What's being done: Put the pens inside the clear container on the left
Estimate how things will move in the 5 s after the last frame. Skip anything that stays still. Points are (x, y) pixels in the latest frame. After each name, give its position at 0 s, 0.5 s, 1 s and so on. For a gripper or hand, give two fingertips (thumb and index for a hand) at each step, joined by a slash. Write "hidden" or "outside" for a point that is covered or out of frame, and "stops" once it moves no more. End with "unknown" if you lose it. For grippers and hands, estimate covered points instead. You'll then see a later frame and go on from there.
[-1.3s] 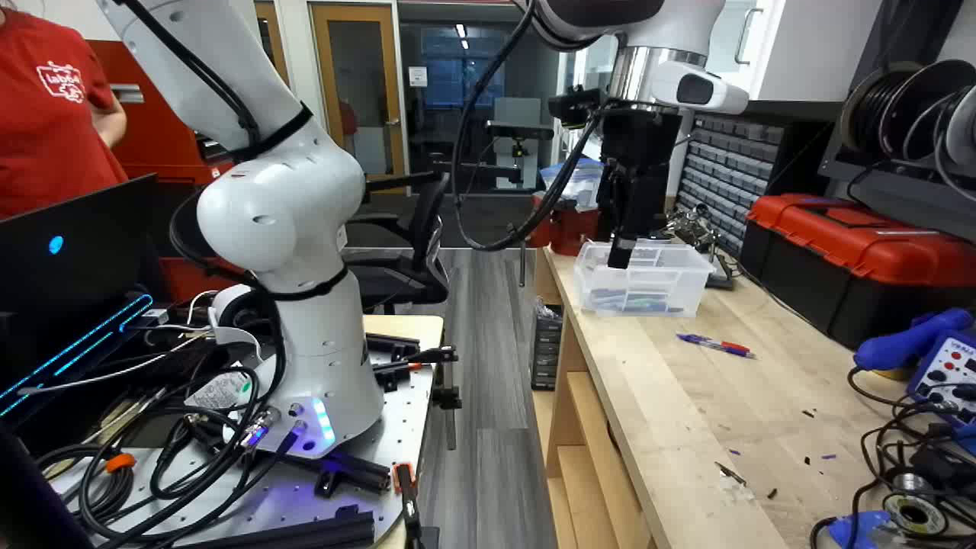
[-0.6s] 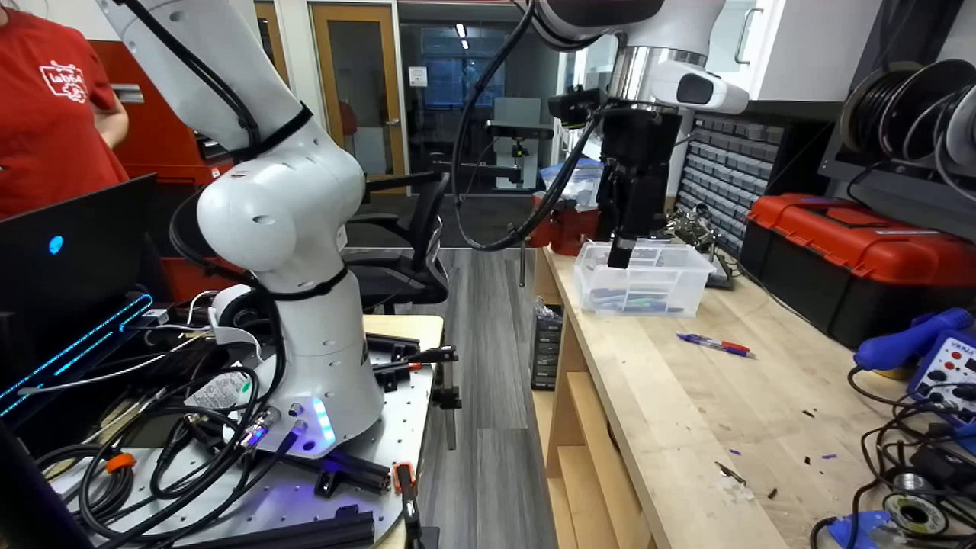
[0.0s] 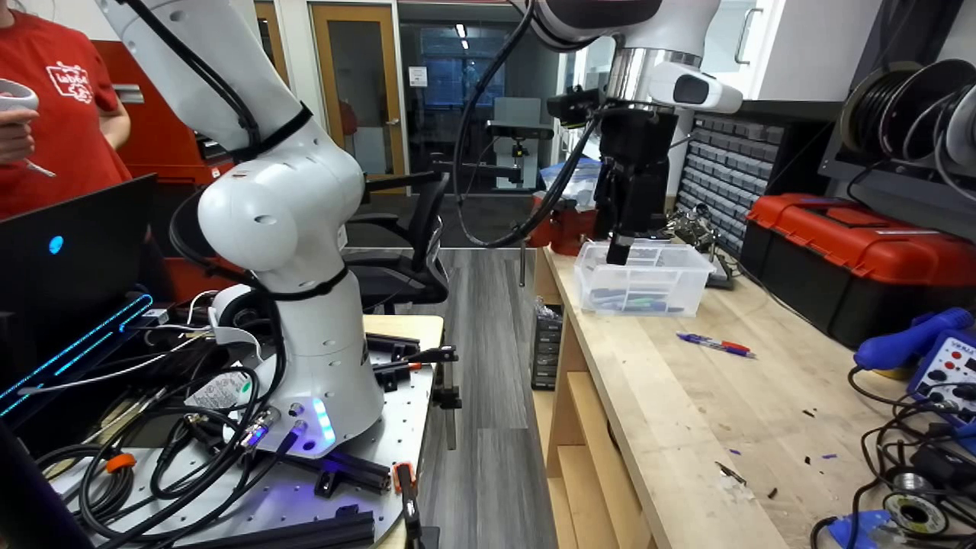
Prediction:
operator's hand: (15, 101)/(37, 114) (68, 116)/(87, 128) (116, 125)/(132, 136) (126, 114)/(144, 124) (111, 105)/(135, 116) (143, 126)/(166, 136) (172, 148)/(194, 156) (193, 166)/(216, 174) (198, 182)/(220, 192) (197, 195)/(220, 207) (197, 202)/(220, 214)
gripper: (617, 263)/(601, 240) (635, 257)/(622, 238) (644, 257)/(639, 241) (645, 255)/(645, 242) (645, 257)/(646, 244) (661, 270)/(660, 254) (691, 293)/(690, 277) (709, 305)/(709, 288) (717, 314)/(716, 297) (714, 334)/(713, 316) (714, 348)/(714, 329)

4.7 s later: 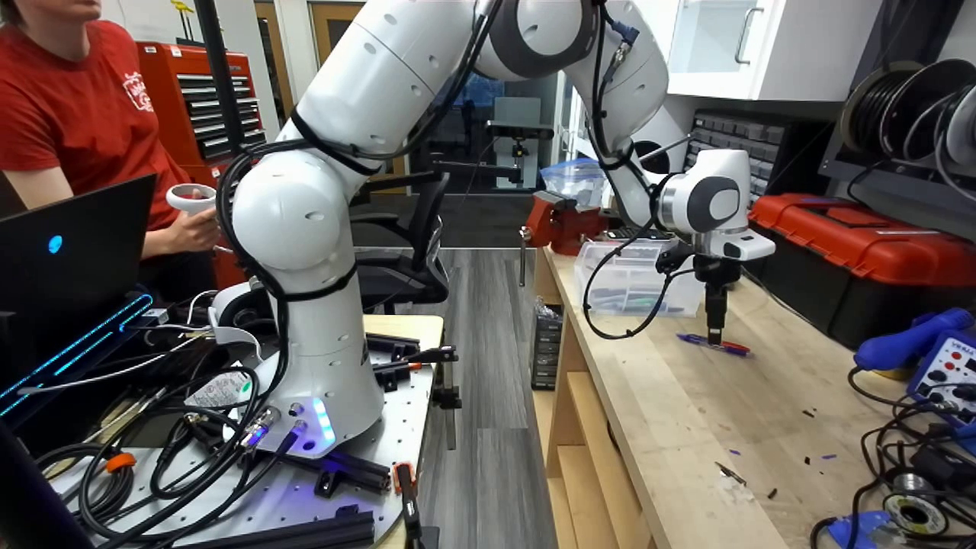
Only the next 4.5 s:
red pen: (718, 343) (718, 343) (718, 343) (723, 340) (752, 310) (726, 271) (701, 232) (670, 219) (652, 228) (647, 236)
blue pen: (715, 346) (715, 346) (715, 346) (719, 343) (747, 314) (722, 275) (696, 237) (666, 223) (647, 232) (642, 239)
operator's hand: (197, 200)/(220, 212) (198, 204)/(220, 216) (189, 201)/(212, 214) (166, 167)/(189, 178) (136, 110)/(160, 117) (150, 105)/(174, 112) (165, 100)/(188, 106) (188, 109)/(210, 115) (208, 133)/(228, 140) (215, 146)/(233, 154)
gripper: (715, 342)/(714, 323) (713, 350)/(713, 331) (715, 352)/(716, 341) (719, 346)/(720, 340) (750, 315)/(749, 308) (757, 254)/(754, 248) (708, 219)/(704, 213) (672, 225)/(669, 220) (648, 230)/(645, 225) (640, 254)/(637, 248)

